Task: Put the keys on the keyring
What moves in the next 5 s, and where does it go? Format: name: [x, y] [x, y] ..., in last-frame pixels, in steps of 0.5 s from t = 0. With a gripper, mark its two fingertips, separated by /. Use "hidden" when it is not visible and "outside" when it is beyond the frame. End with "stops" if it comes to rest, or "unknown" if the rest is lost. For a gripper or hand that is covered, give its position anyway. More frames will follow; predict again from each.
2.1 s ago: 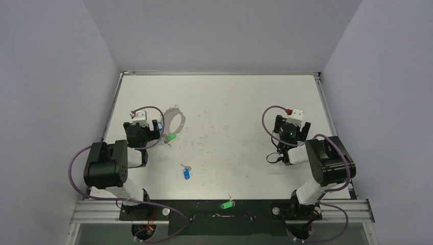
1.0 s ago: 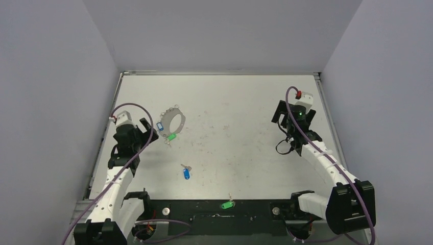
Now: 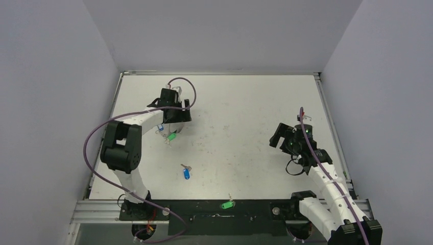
large flat metal keyring: [174, 121] [177, 120] [203, 133] [229, 147] [229, 146] [228, 146] [227, 146] [226, 147] [223, 149] stops
key with green tag: [170, 138] [170, 138] [176, 142] hidden [204, 139] [204, 139] [203, 139] [202, 139] hidden hidden hidden
key with blue tag and white label: [160, 127] [164, 125] hidden hidden [221, 136] [221, 136] [220, 135] [220, 135] [222, 135] [226, 136] [229, 137]
robot's left gripper: [175, 121]/[190, 120] [184, 113]/[198, 114] [215, 133]/[228, 136] [218, 145]/[234, 149] [190, 153]/[204, 152] [194, 154]/[205, 152] [197, 157]/[209, 155] [203, 153]/[214, 151] [208, 139]/[217, 138] [203, 141]/[214, 141] [203, 152]/[213, 151]
robot's right gripper: [271, 140]/[290, 147] [265, 146]/[283, 152] [263, 147]/[281, 152] [261, 145]/[279, 149] [254, 139]/[268, 143] [242, 145]/[251, 147] [237, 153]/[245, 154] [239, 140]/[248, 141] [232, 155]/[237, 155] [234, 154]/[245, 154] [231, 156]/[238, 157]

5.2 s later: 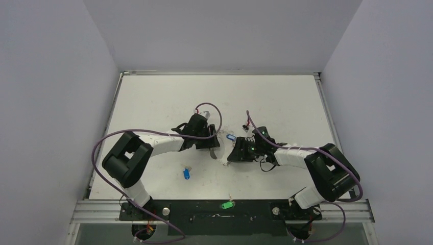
key with blue tag and white label: [231, 137] hidden [237, 143] stops
robot's left gripper: [209, 146]/[219, 145] [206, 144]/[215, 145] [217, 150]/[225, 151] [228, 151]/[234, 151] [232, 153]/[235, 154] [232, 155]/[234, 155] [233, 155]/[235, 155] [234, 156]/[238, 157] [236, 156]/[237, 156] [229, 156]/[236, 158] [233, 158]/[237, 159]
robot's right gripper: [228, 159]/[234, 159] [220, 163]/[227, 163] [235, 156]/[239, 156] [235, 160]/[236, 160] stops

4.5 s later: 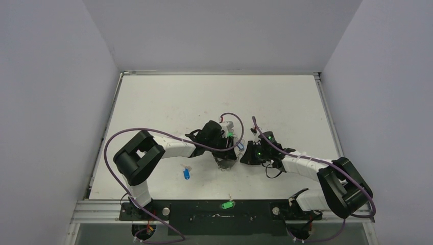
large flat metal keyring: [227, 152] [226, 152] [223, 154] [220, 155] [219, 156] [218, 156] [216, 156] [216, 155] [215, 154] [214, 156] [214, 158]
key with green tag: [231, 134] [231, 134] hidden hidden hidden hidden [220, 129] [220, 130] [220, 131] [220, 131] hidden
key with blue tag and white label: [240, 146] [239, 145] [234, 145] hidden hidden hidden hidden [221, 141] [221, 141] hidden [230, 148]
robot's left gripper: [229, 157]/[236, 158] [233, 158]/[237, 159] [233, 158]/[234, 158] [227, 157]/[228, 157] [227, 158]/[229, 159] [227, 156]/[232, 158] [225, 157]/[231, 161] [225, 156]/[230, 160] [224, 156]/[225, 157] stops
robot's right gripper: [241, 161]/[242, 161] [237, 159]/[238, 159] [238, 159]/[239, 159] [243, 151]/[244, 150] [243, 154]/[244, 154] [243, 154]/[245, 154] [244, 156]/[246, 156] [245, 158]/[246, 158] [245, 159]/[247, 158] [243, 158]/[248, 157] [238, 153]/[245, 146]

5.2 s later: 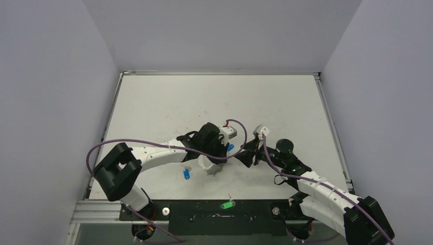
large flat metal keyring: [213, 160] [214, 158] [214, 156] [213, 156] [213, 156] [214, 157] [214, 163] [213, 168] stops
robot's left gripper: [225, 160]/[226, 161] [222, 161]/[227, 168] [226, 160]/[230, 170] [224, 158]/[226, 165] [223, 162]/[223, 164] [221, 158]/[221, 160] [219, 162]/[220, 164] [220, 166]/[220, 167] [220, 167]/[220, 168] [220, 167]/[220, 169] [212, 161]/[216, 170]
robot's right gripper: [235, 155]/[240, 146] [241, 154]/[249, 146] [253, 149]/[268, 146] [254, 150]/[269, 148] [253, 152]/[267, 149] [243, 157]/[255, 148] [230, 166]/[235, 154] [223, 168]/[225, 156] [221, 171]/[222, 163] [220, 168]/[220, 166] [220, 168]/[220, 166]

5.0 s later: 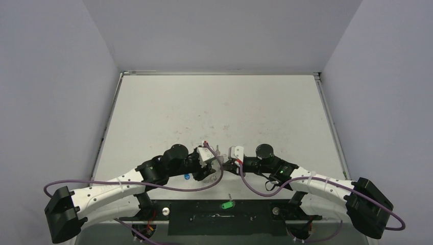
large flat metal keyring: [213, 168] [214, 169] [215, 170] [214, 171] [213, 172] [214, 174] stops
key with green tag: hidden [214, 153] [214, 156] [213, 157] [212, 159] [212, 162] [212, 165] hidden hidden [210, 169] [213, 172]

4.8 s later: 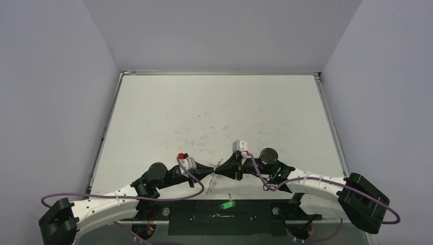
robot's right gripper: [215, 172]/[215, 170] [216, 176]/[216, 167] [219, 173]/[220, 162] [218, 173]/[218, 165] [215, 172]/[215, 166] [215, 172]/[214, 170] [214, 173]/[214, 171] [215, 169]/[216, 168] stops

